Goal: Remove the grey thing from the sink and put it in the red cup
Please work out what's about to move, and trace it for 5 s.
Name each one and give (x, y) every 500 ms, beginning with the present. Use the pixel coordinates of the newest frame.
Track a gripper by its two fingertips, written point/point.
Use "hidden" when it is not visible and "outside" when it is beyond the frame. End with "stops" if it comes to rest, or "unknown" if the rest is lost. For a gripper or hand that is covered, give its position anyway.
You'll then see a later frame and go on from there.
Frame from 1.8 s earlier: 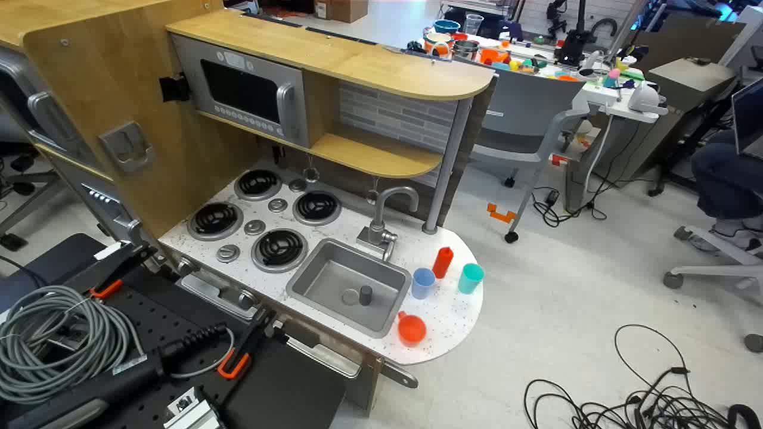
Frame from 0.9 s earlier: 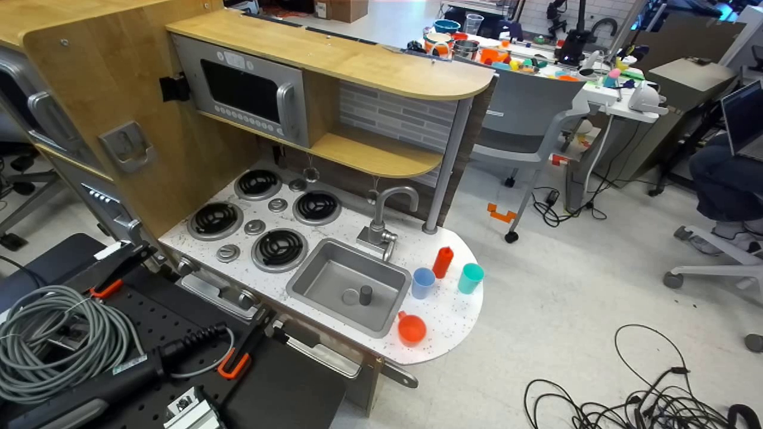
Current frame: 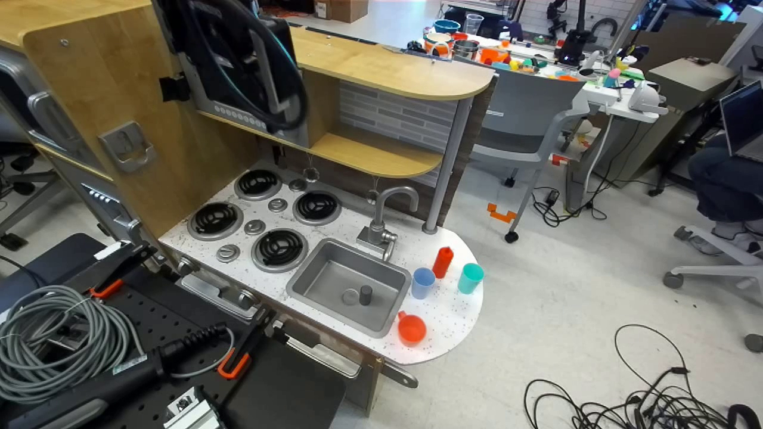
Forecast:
gripper: (278, 130)/(223, 100) (326, 217)/(274, 189) (357, 256)/(309, 229) (373, 285)/(329, 261) (384, 309)/(342, 291) (384, 318)/(346, 302) (383, 307)/(346, 295) (389, 299)/(353, 290) (387, 297)/(352, 290) (380, 298)/(358, 292) (381, 291)/(371, 288)

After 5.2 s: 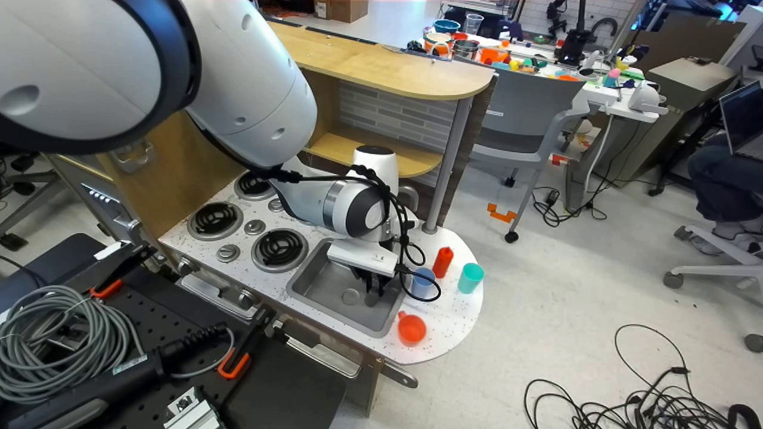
grey cylinder: (372, 296) (365, 278) (364, 269) (385, 289) (406, 308) (422, 327) (414, 334) (410, 321) (411, 321) (411, 324) (409, 328)
gripper: (382, 293)/(371, 290) (375, 274)/(364, 271) (375, 268)/(364, 263) (408, 281)/(396, 274) (435, 314)/(422, 305) (433, 330)/(421, 321) (426, 339)/(414, 330) (422, 321)/(410, 313) (423, 321)/(412, 313) (420, 327)/(409, 319) (427, 331)/(405, 316)

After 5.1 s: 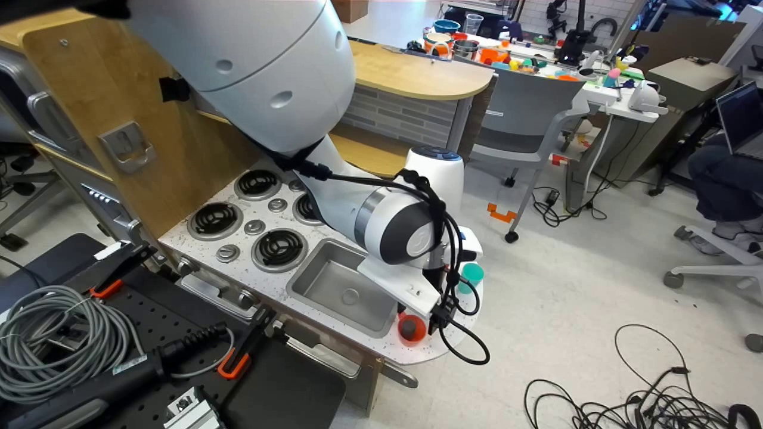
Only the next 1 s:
gripper: (431, 330)/(404, 312) (433, 311)/(396, 287) (388, 305)/(343, 274)

